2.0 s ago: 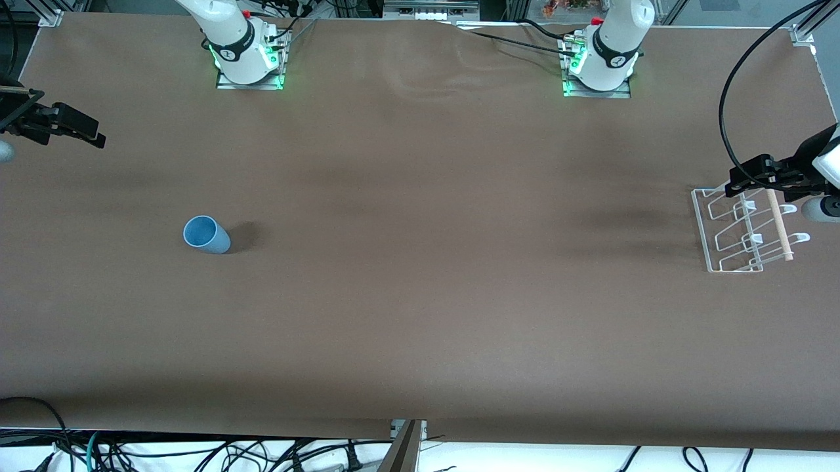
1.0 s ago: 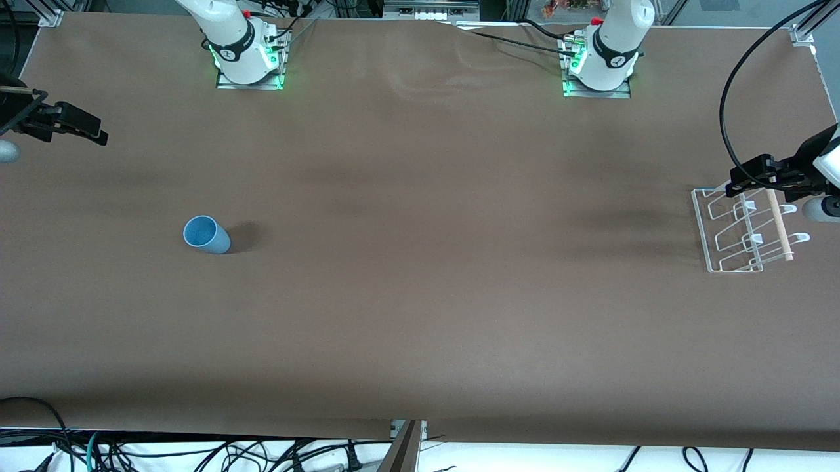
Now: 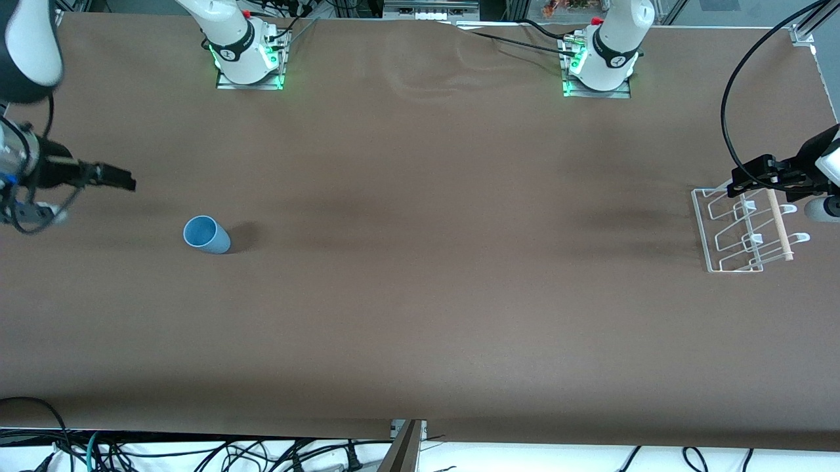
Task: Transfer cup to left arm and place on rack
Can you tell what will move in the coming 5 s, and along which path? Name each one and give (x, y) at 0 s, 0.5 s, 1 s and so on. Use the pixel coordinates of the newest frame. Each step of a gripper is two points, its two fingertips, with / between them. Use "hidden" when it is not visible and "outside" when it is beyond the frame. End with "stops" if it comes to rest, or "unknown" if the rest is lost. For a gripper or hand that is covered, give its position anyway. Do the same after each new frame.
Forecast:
blue cup: (206, 235) (206, 235) (206, 235) (206, 235) (214, 226) (222, 216) (254, 204) (340, 189) (414, 183) (462, 186) (476, 188)
robot's left gripper: (730, 192)/(785, 196) (732, 192)/(787, 196) (731, 192)/(785, 196) (731, 192)/(786, 196) (729, 192)/(783, 196) (709, 197)/(760, 203) (647, 188)/(688, 211) (617, 164)/(628, 213) (577, 167)/(575, 216) (538, 156)/(534, 202) (498, 154)/(496, 198)
robot's right gripper: (85, 182)/(131, 185) (124, 223)/(167, 224) (158, 231)/(196, 231) (171, 228)/(201, 228) (188, 231)/(190, 231) (184, 228)/(186, 228) (231, 198)/(232, 198) (317, 191)/(319, 191) (401, 182)/(402, 182) (442, 187)/(443, 187) (469, 196)/(470, 196)

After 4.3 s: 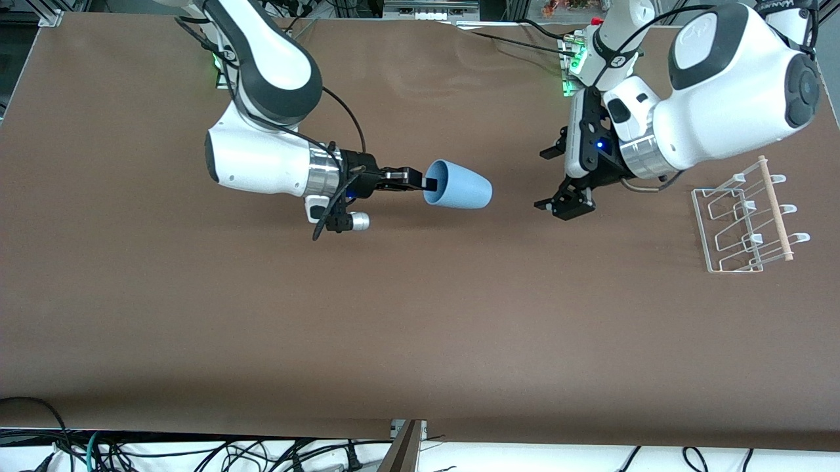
blue cup: (457, 185) (471, 188) (485, 190) (499, 192) (499, 185) (498, 180) (504, 182) (567, 197) (676, 214) (768, 210) (809, 187)
robot's left gripper: (542, 159)/(538, 206) (509, 154)/(507, 199) (500, 156)/(500, 200) (515, 162)/(520, 207) (509, 173)/(513, 217) (500, 174)/(505, 216) (497, 178)/(501, 212) (566, 190)/(573, 225) (679, 199)/(691, 232) (782, 192)/(796, 225) (807, 170)/(815, 202)
robot's right gripper: (434, 186)/(435, 186) (462, 196)/(463, 196) (473, 194)/(474, 194) (478, 190)/(479, 190) (482, 178)/(483, 178) (480, 179)/(481, 179) (478, 181)/(480, 181) (474, 172)/(490, 171) (413, 177)/(445, 170) (280, 177)/(322, 171) (148, 178)/(195, 179)

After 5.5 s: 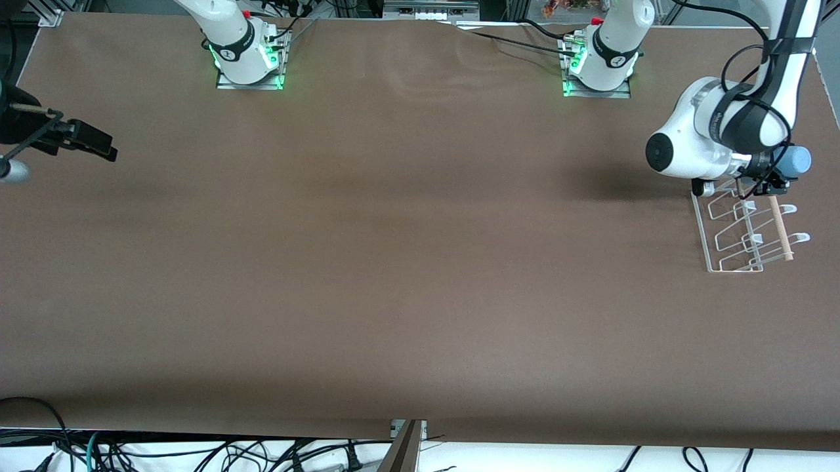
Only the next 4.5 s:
blue cup: (790, 161) (783, 163) (776, 164) (768, 165) (744, 178) (721, 191) stops
robot's left gripper: (794, 148)/(797, 179) (779, 146)/(782, 175) (787, 153)/(789, 182) (776, 156)/(780, 184) (765, 164)/(769, 191) (770, 169)/(778, 204) (760, 179)/(791, 208) (742, 201)/(796, 223) (729, 194)/(786, 197) (716, 177)/(770, 172)
robot's right gripper: (60, 151)/(113, 157) (55, 152)/(107, 160) (46, 141)/(98, 150) (56, 143)/(107, 151) (60, 138)/(111, 146) (61, 137)/(112, 145) (62, 134)/(113, 142) (62, 132)/(113, 140) stops

